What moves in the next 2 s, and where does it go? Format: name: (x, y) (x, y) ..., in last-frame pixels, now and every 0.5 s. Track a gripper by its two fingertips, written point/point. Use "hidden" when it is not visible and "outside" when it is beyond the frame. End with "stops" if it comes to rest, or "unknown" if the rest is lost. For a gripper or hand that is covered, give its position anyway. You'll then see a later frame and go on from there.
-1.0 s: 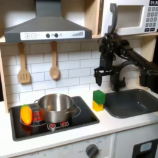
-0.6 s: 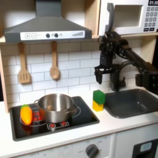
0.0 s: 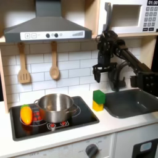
gripper: (97, 81)/(107, 79) (96, 84)/(107, 81) (102, 89)/(113, 87) (110, 91)/(121, 89) (120, 102)/(133, 100)

